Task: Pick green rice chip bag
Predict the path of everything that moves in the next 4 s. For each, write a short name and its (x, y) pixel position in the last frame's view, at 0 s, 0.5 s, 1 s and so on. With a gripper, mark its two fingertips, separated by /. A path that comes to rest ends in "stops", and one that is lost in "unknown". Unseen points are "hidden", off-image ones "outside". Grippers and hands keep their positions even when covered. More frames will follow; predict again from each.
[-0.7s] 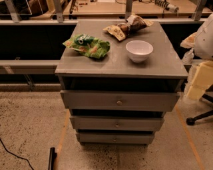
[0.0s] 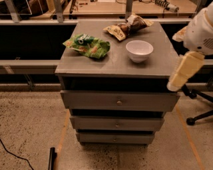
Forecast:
green rice chip bag: (88, 46) (88, 46) (88, 46) (88, 46) (87, 45) (87, 45) (89, 42) (95, 34) (105, 19)
robot gripper: (171, 88)/(173, 38) (142, 72)/(151, 32) (120, 63)/(130, 31) (100, 57)/(110, 32) (92, 54)/(100, 36) (89, 53)/(95, 40) (91, 49)/(96, 40) (99, 40)/(103, 32) (112, 24)/(116, 16)

